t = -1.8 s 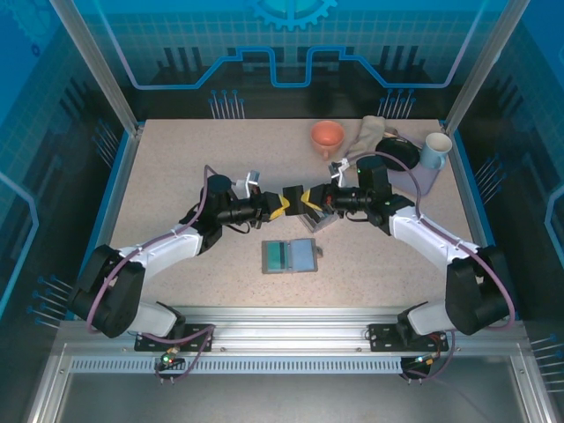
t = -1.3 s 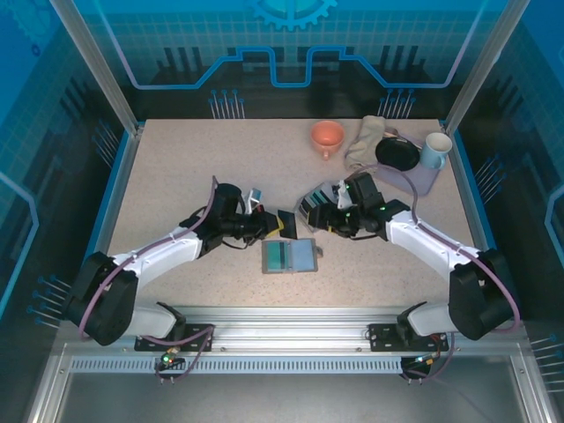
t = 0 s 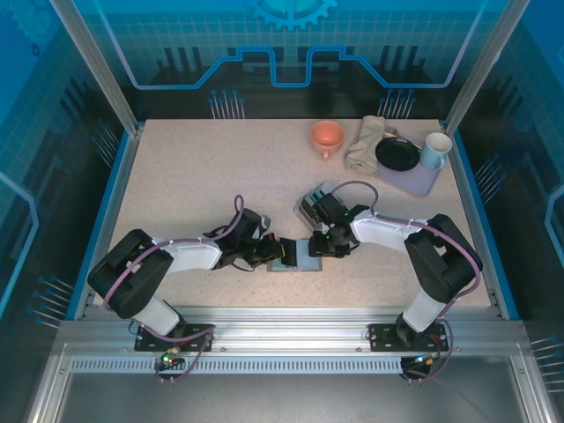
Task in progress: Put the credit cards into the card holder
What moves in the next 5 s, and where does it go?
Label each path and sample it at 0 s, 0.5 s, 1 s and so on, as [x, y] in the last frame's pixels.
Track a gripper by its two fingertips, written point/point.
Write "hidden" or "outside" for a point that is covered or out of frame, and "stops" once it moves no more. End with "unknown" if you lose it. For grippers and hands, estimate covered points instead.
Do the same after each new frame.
black credit card: [288, 252] [286, 252] [291, 253] [296, 255] [298, 255] [302, 255] stops
robot's left gripper: [283, 255]/[283, 255] [282, 253]/[282, 253] [286, 255]/[286, 255] [290, 258]/[291, 258] [293, 257]/[294, 256] [296, 257]/[298, 256] stops

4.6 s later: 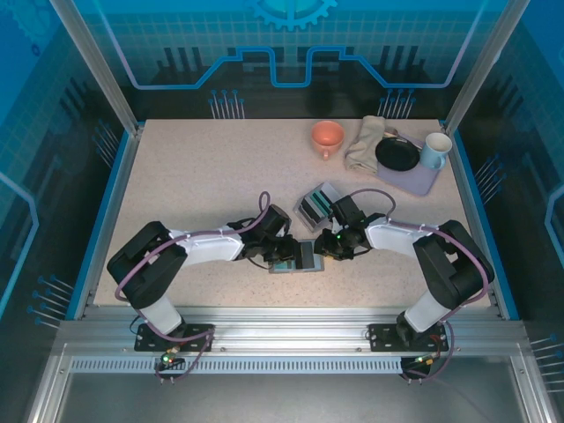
robot's left gripper: [295, 257]/[299, 256] [300, 258]/[304, 257] [293, 257]/[300, 255] [293, 255]/[298, 254] [293, 255]/[294, 255] [298, 256]/[299, 256] [289, 243]/[296, 242] [277, 234]/[288, 229] [275, 232]/[287, 226] [268, 234]/[281, 226] [254, 238]/[277, 225]
robot's right gripper: [316, 252]/[323, 255] [316, 253]/[322, 255] [316, 252]/[323, 254] [316, 253]/[322, 255] [316, 253]/[321, 255] [316, 253]/[321, 255] [317, 241]/[334, 245] [328, 184]/[350, 189] [314, 198]/[332, 204] [325, 191]/[346, 190] [296, 213]/[312, 204]

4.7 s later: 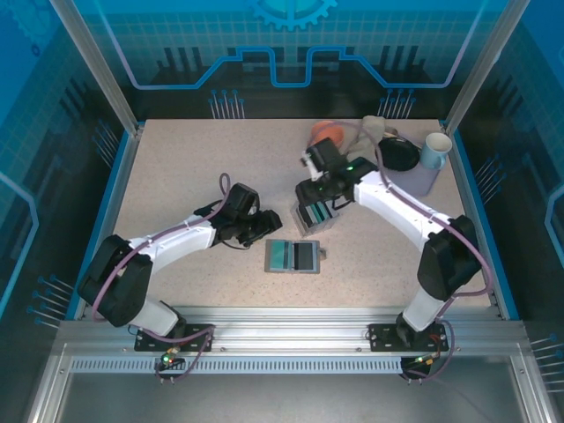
black credit card: [303, 256] [303, 256] [303, 256] [303, 256] [303, 257] [307, 258] [314, 259] [318, 259] [318, 258] [315, 257] hidden
grey folding card holder: [293, 256] [293, 256] [293, 256] [293, 256] [293, 257] [296, 257] [305, 257] [310, 255] [310, 255] [308, 253] [315, 256]
robot's left gripper: [262, 236]/[278, 226] [251, 240]/[276, 226] [249, 240]/[274, 226] [253, 249]/[276, 235] [258, 254]/[278, 242] [270, 253]/[282, 247] [280, 249]/[285, 246] [285, 246]/[285, 246] [286, 244]/[286, 244] [289, 239]/[289, 239] [310, 245]/[310, 245]
robot's right gripper: [305, 196]/[324, 189] [296, 215]/[311, 206] [297, 216]/[310, 208] [308, 230]/[329, 223] [310, 254]/[332, 250] [314, 258]/[326, 256] [314, 256]/[327, 254] [321, 256]/[339, 253] [335, 255]/[336, 254] [331, 256]/[331, 256] [337, 255]/[338, 256]

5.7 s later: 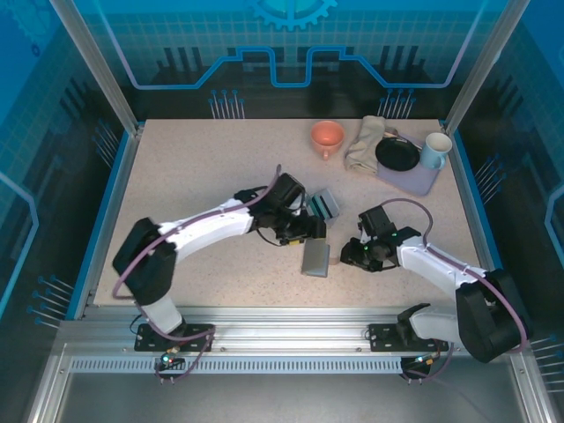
robot's left gripper: [304, 242]/[323, 238] [290, 243]/[308, 238] [295, 256]/[307, 253] [296, 259]/[308, 257] [297, 259]/[308, 257] [296, 260]/[308, 258] [296, 260]/[308, 258] [296, 260]/[307, 258] [297, 260]/[307, 258] [300, 261]/[311, 260] [301, 261]/[311, 260]
robot's right gripper: [344, 259]/[352, 262] [344, 257]/[349, 259] [334, 251]/[344, 255] [332, 253]/[340, 256] [335, 255]/[339, 256] [336, 254]/[339, 255] [336, 255]/[340, 256] [336, 256]/[340, 257] [338, 256]/[338, 256] [335, 252]/[335, 252] [330, 254]/[330, 254]

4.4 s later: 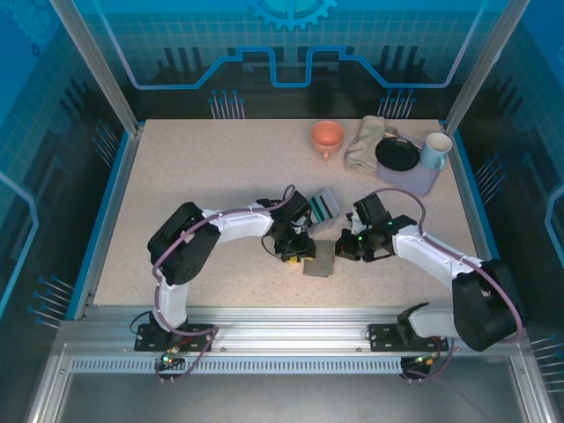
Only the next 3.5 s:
robot's left gripper: [300, 261]/[311, 260] [300, 261]/[311, 260] [301, 261]/[311, 260] [301, 261]/[311, 260] [301, 261]/[311, 260] [275, 233]/[297, 232] [167, 218]/[198, 207] [171, 205]/[201, 199]
robot's right gripper: [337, 253]/[337, 253] [331, 254]/[331, 254] [326, 255]/[326, 255] [323, 255]/[323, 255] [324, 256]/[324, 256] [348, 208]/[376, 211] [370, 211]/[401, 209] [363, 201]/[392, 196]

